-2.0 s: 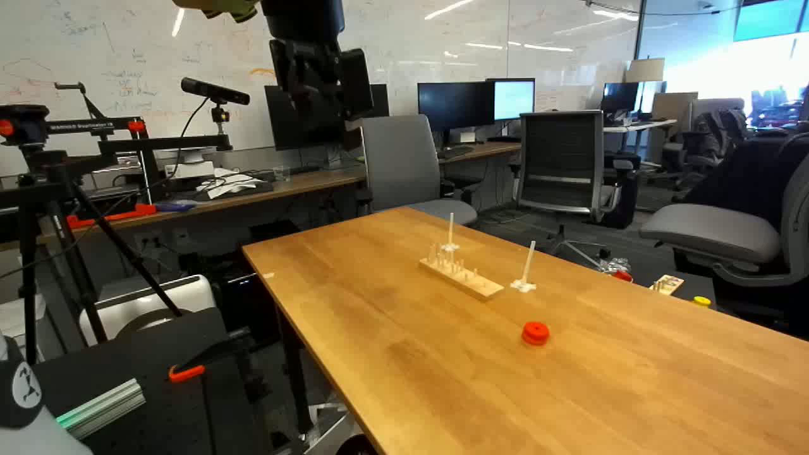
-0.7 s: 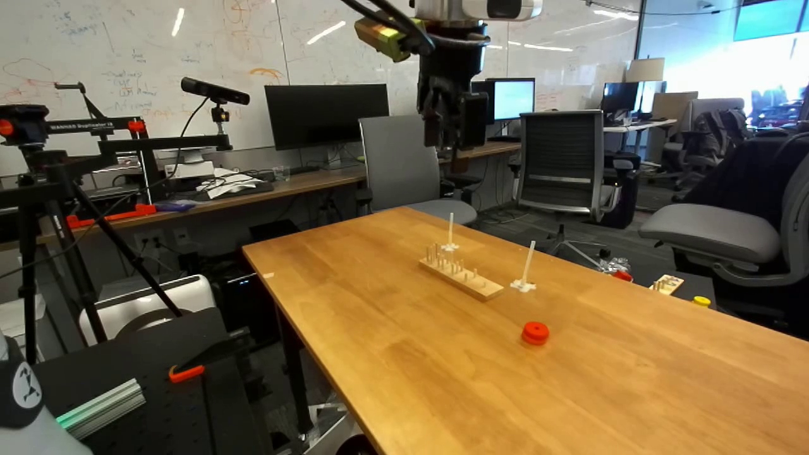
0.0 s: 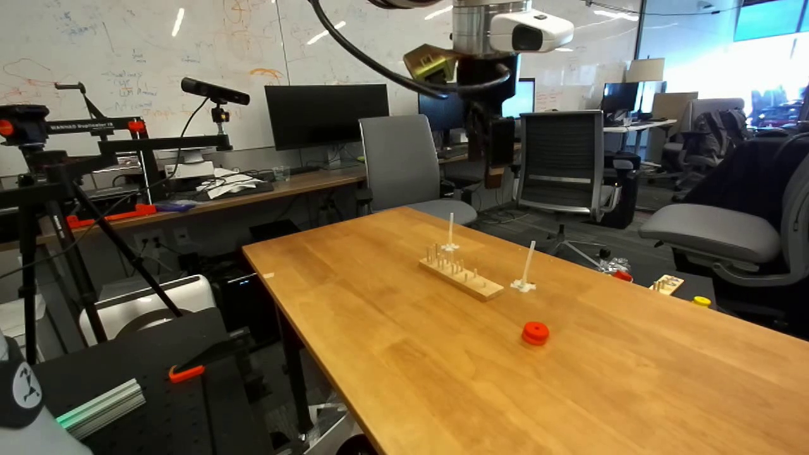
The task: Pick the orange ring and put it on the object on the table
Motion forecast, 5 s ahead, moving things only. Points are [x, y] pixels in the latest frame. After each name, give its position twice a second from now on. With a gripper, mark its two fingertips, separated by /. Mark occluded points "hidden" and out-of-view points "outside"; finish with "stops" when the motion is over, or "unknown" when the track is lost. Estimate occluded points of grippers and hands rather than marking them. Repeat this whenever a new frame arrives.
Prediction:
gripper: [492, 188]/[475, 163] [546, 242]/[533, 218] [536, 267]/[527, 242] [527, 269]/[518, 243] [525, 284]/[521, 261] [538, 305]/[538, 283] [538, 326]/[542, 308] [536, 336]/[539, 320] [541, 343]/[541, 325] [544, 347]/[541, 329] [547, 359]/[541, 339]

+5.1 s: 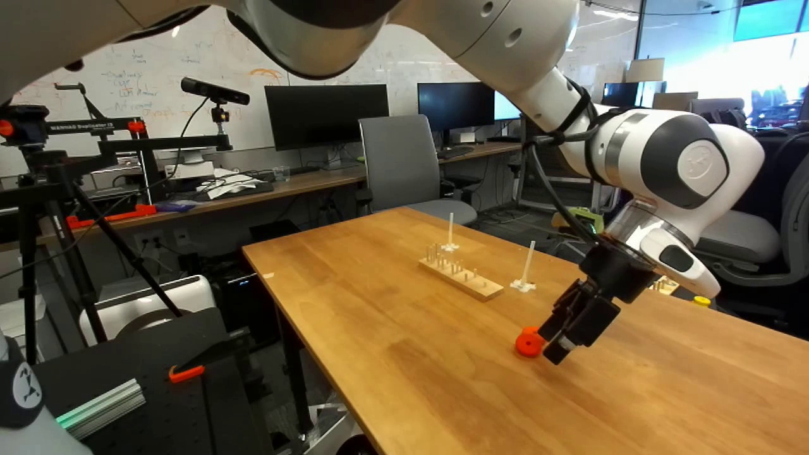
gripper: [549, 363]/[543, 342] [559, 368]/[549, 344] [556, 352]/[542, 325] [544, 359]/[528, 331] [550, 379]/[530, 345] [554, 384]/[533, 348] [554, 382]/[532, 345] [558, 388]/[535, 349] [559, 391]/[536, 352] [585, 392]/[567, 350] [610, 392]/[590, 346]

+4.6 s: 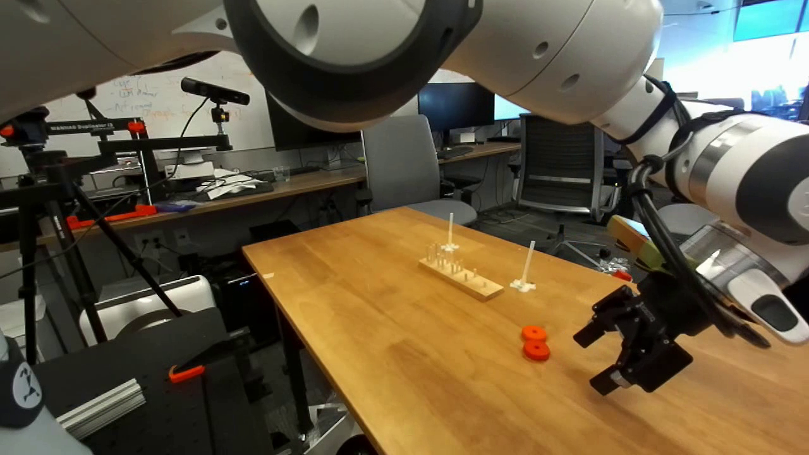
gripper: [595, 394]/[577, 350] [609, 388]/[586, 342] [611, 336]/[572, 305] [596, 320]/[555, 300] [560, 317]/[531, 290] [536, 317]/[518, 282] [542, 309]/[529, 266] [546, 305]/[534, 258] [546, 327]/[526, 281] [588, 364]/[547, 319] [635, 376]/[570, 339]

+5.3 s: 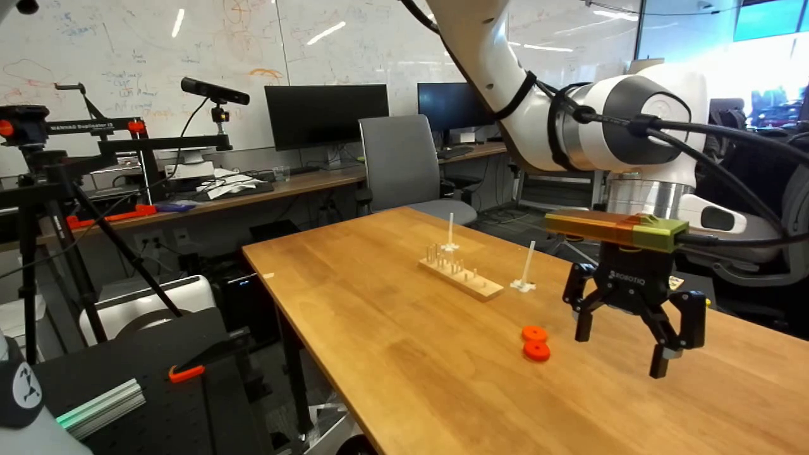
gripper: [653, 379]/[582, 345] [732, 373]/[640, 361] [648, 367]/[577, 355] [633, 357]/[563, 344] [614, 347]/[547, 337] [578, 337]/[517, 330] [570, 331]/[509, 327] [568, 337]/[506, 332] [562, 345]/[501, 340] stops

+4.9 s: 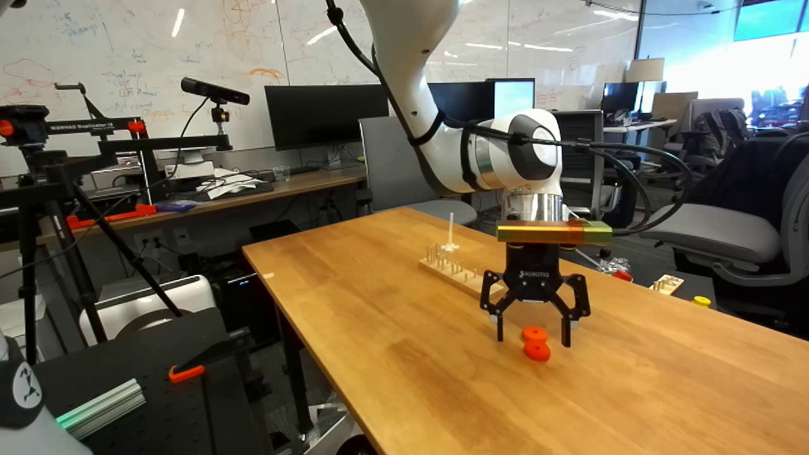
gripper: [564, 347]/[503, 342] [563, 349]/[501, 344] [554, 342]/[496, 338] [554, 333]/[496, 329] [553, 327]/[497, 321] [555, 333]/[499, 324] [570, 349]/[511, 337] [570, 350]/[512, 338] [570, 350]/[512, 338] [569, 349]/[511, 338] [555, 347]/[509, 339]

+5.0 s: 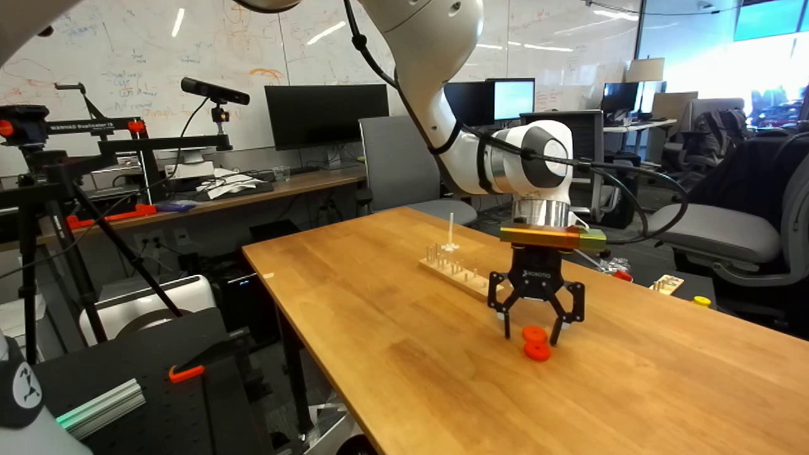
gripper: [555, 347]/[509, 339] [528, 346]/[517, 344] [532, 349]/[509, 345] [549, 346]/[496, 338] [550, 346]/[494, 340] [542, 340]/[487, 335] [532, 327]/[480, 322] [535, 321]/[482, 315] [539, 321]/[486, 313] [545, 325]/[491, 315] [543, 333]/[491, 323]

